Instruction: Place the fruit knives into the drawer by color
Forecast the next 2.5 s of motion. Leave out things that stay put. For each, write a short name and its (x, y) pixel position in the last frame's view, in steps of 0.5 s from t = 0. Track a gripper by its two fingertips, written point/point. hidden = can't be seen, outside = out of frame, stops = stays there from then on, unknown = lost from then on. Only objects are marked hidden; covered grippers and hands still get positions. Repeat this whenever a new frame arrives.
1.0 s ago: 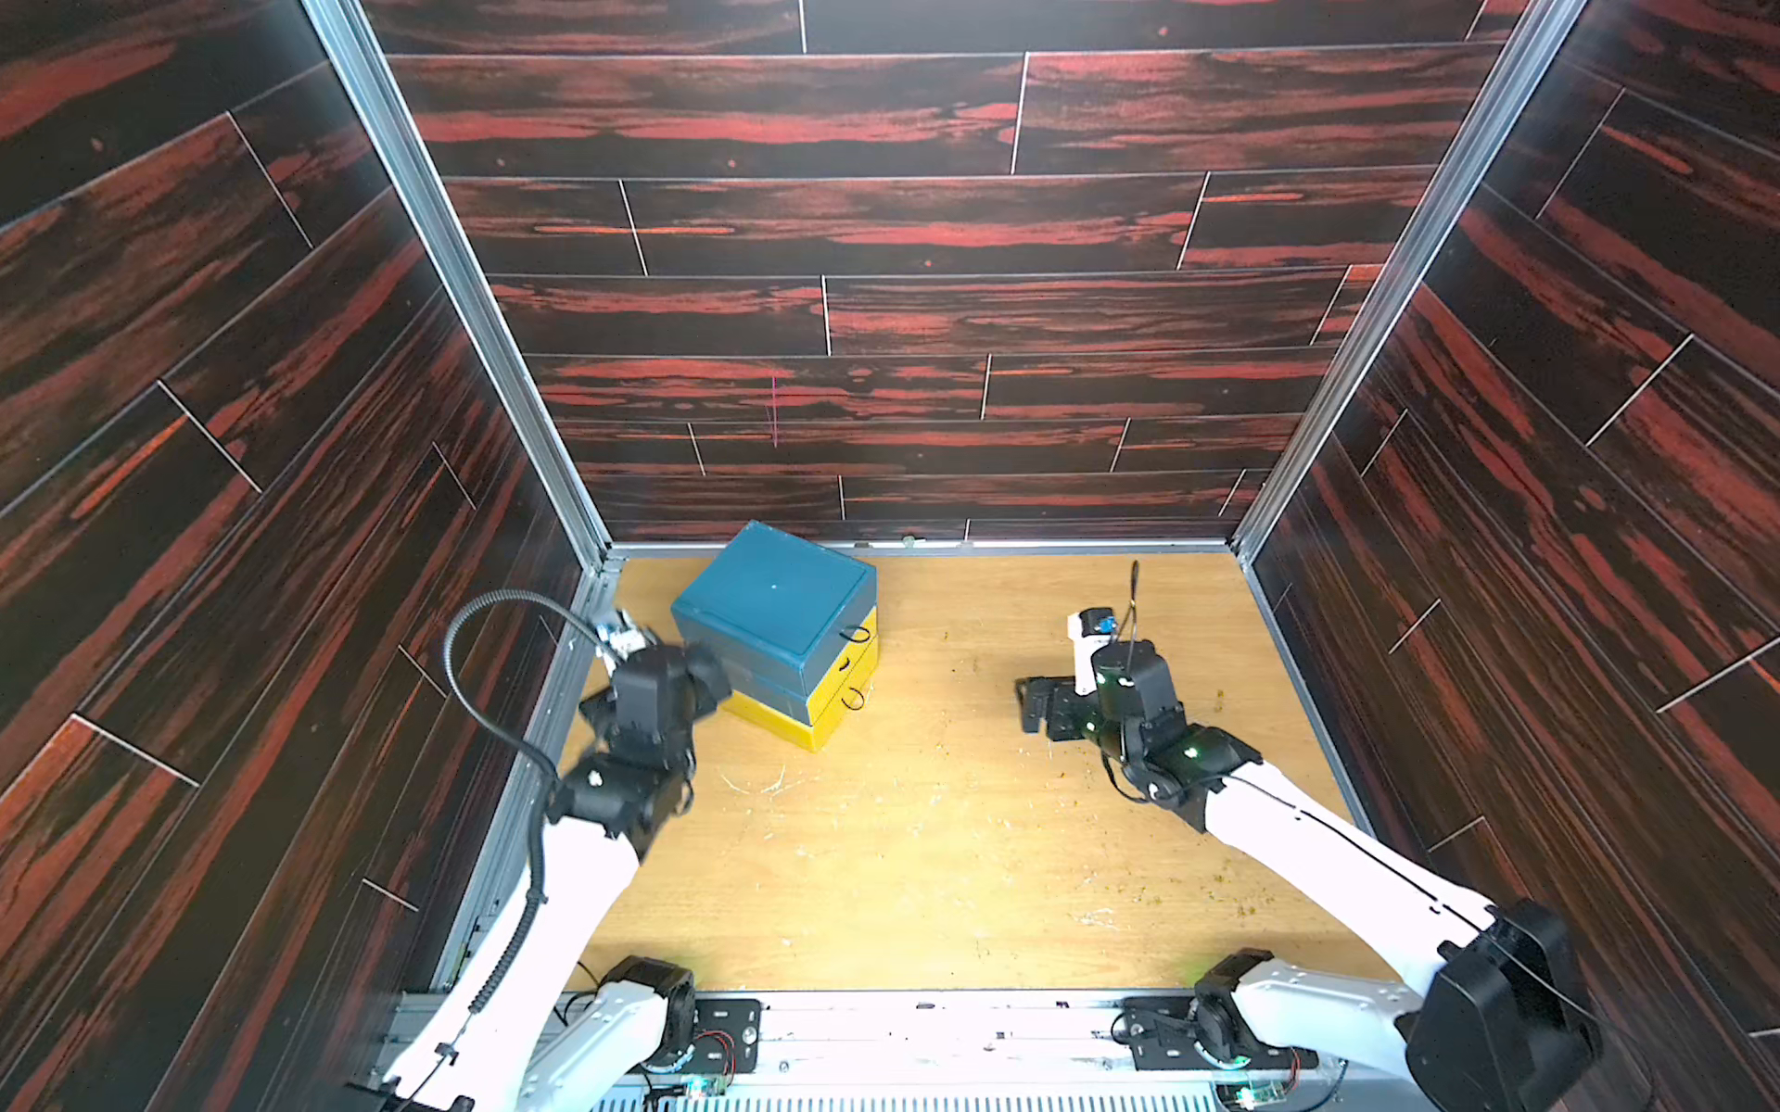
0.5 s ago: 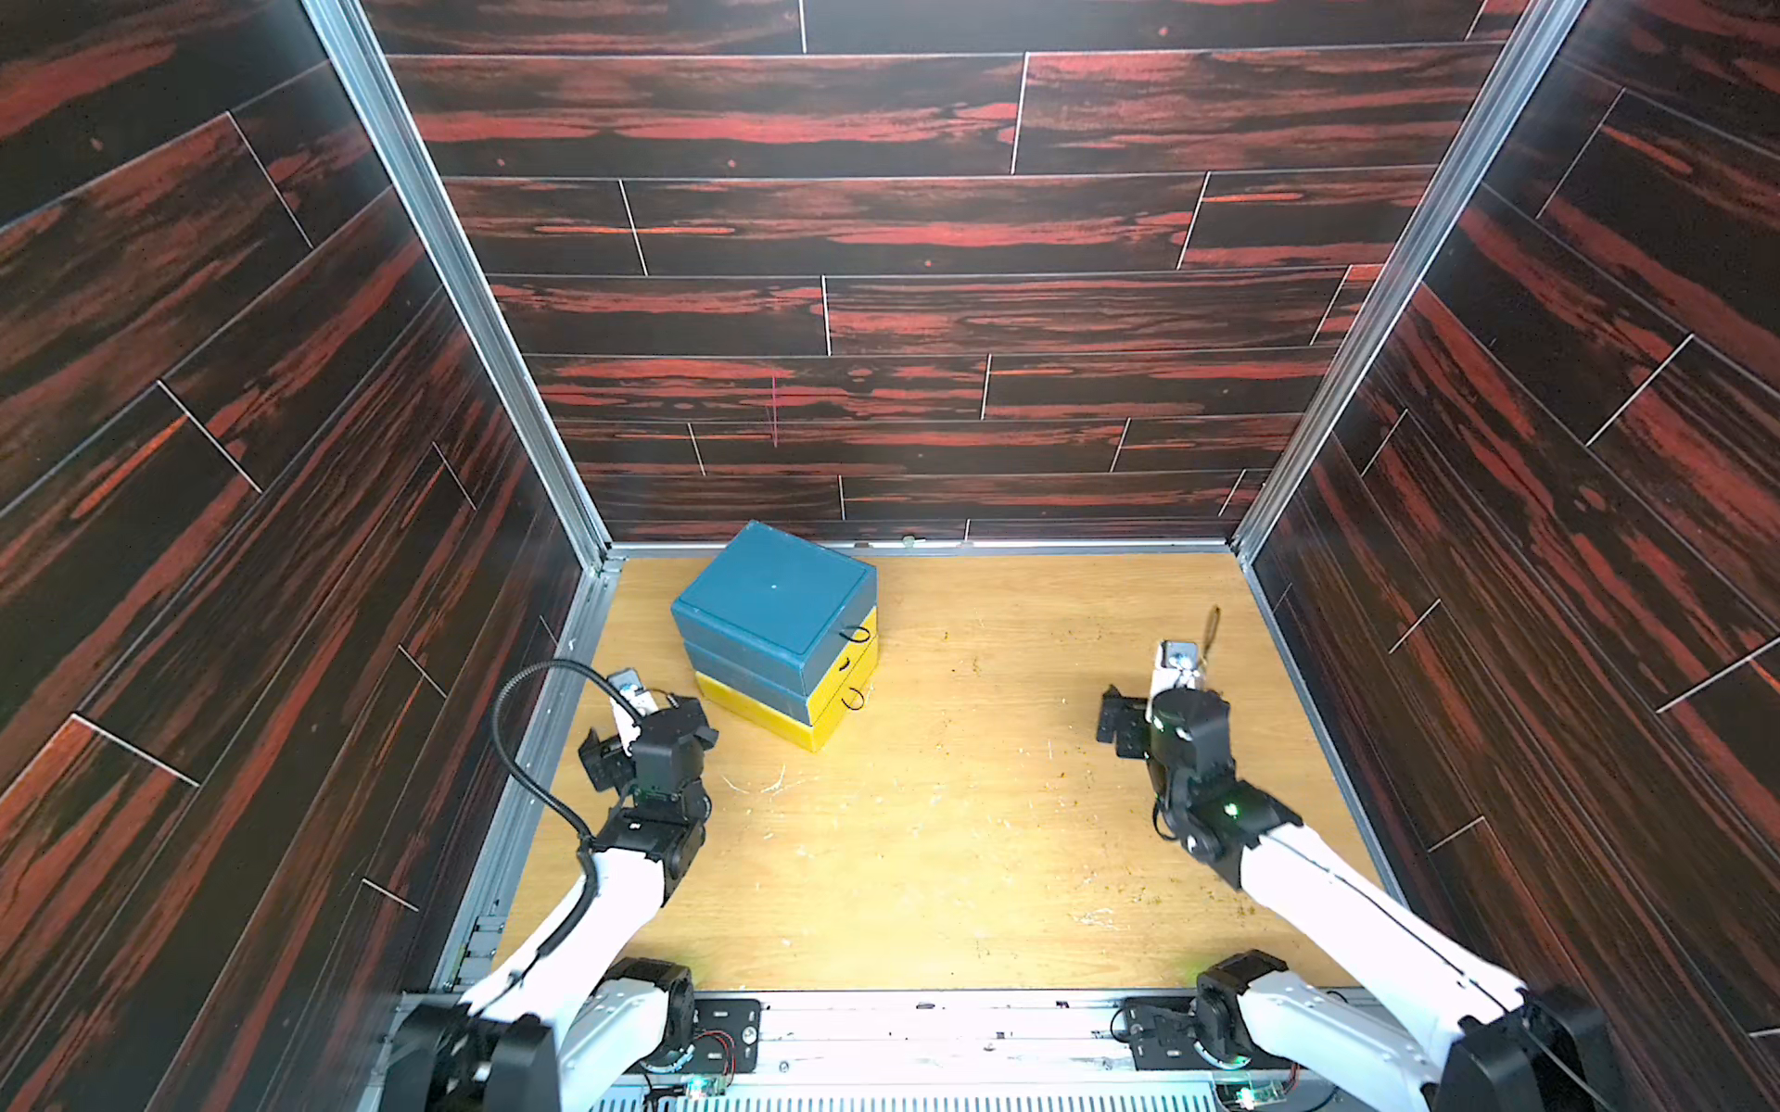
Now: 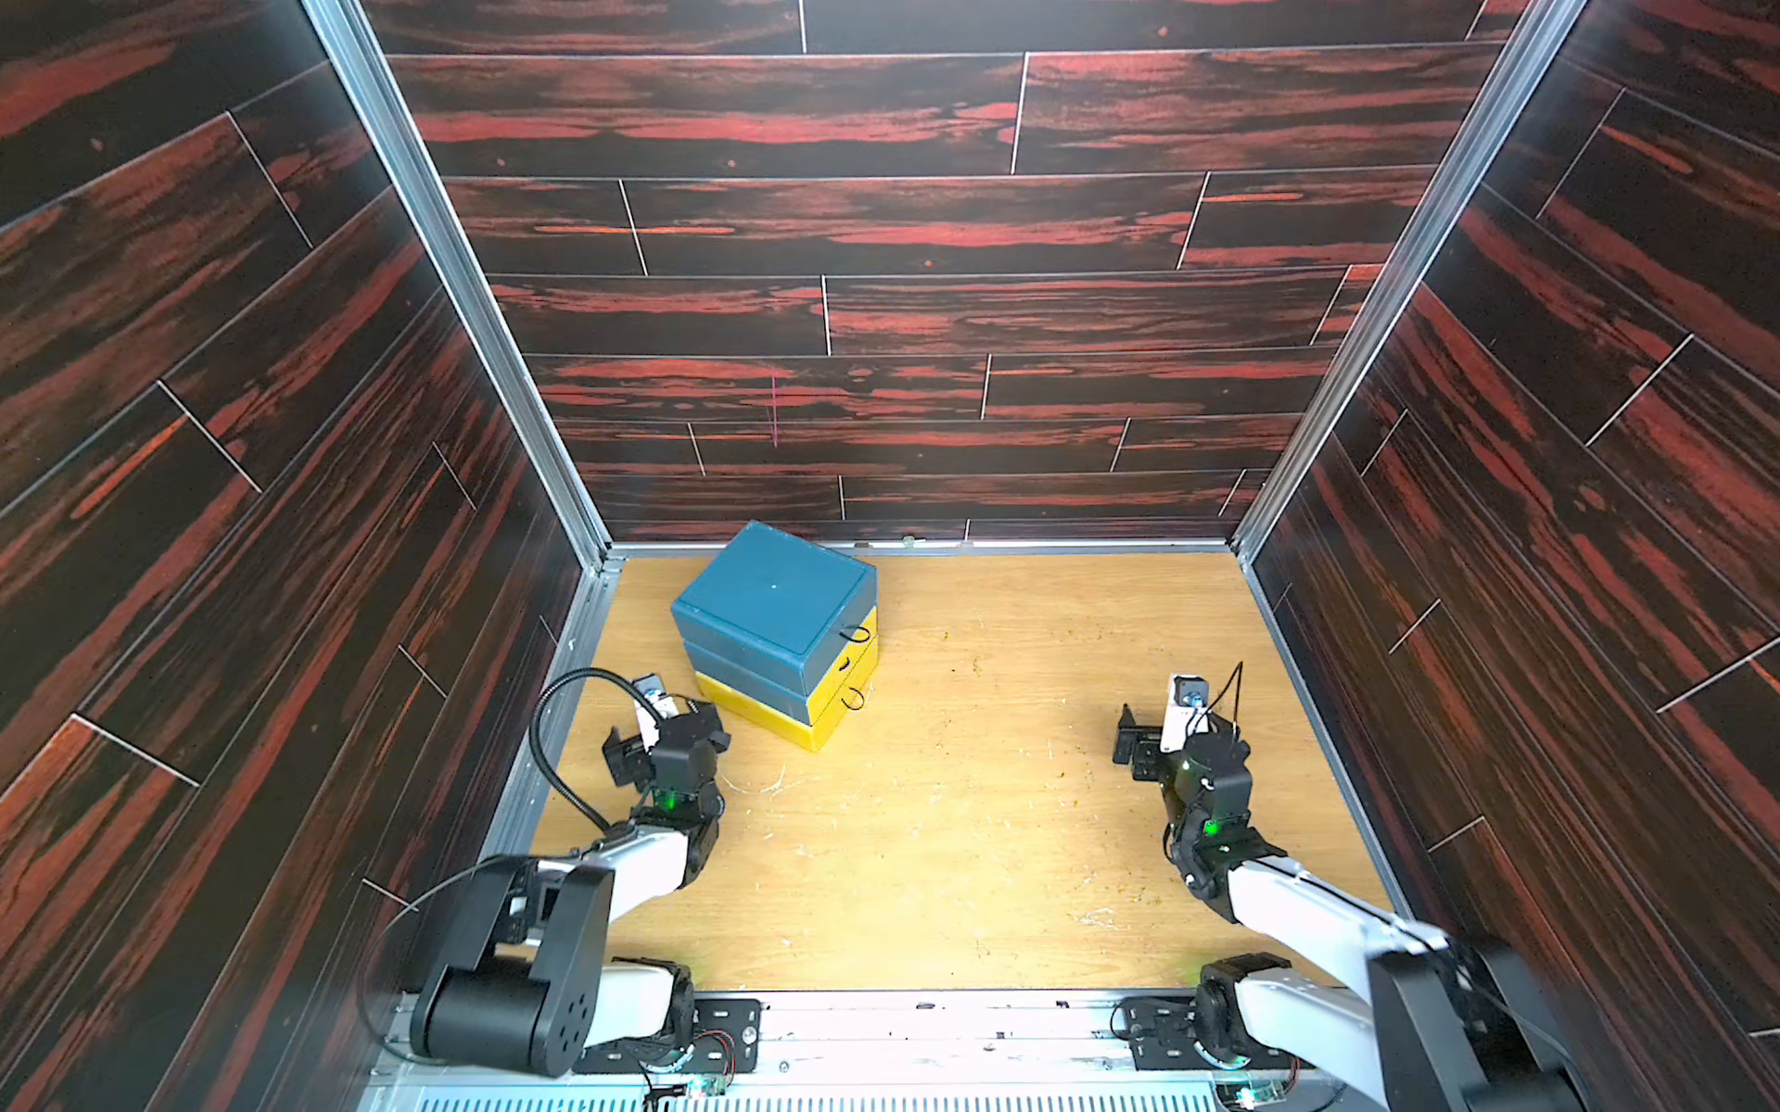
right gripper: (1126, 709)/(1240, 737) (1157, 701)/(1263, 731) (1171, 673)/(1277, 712) stops

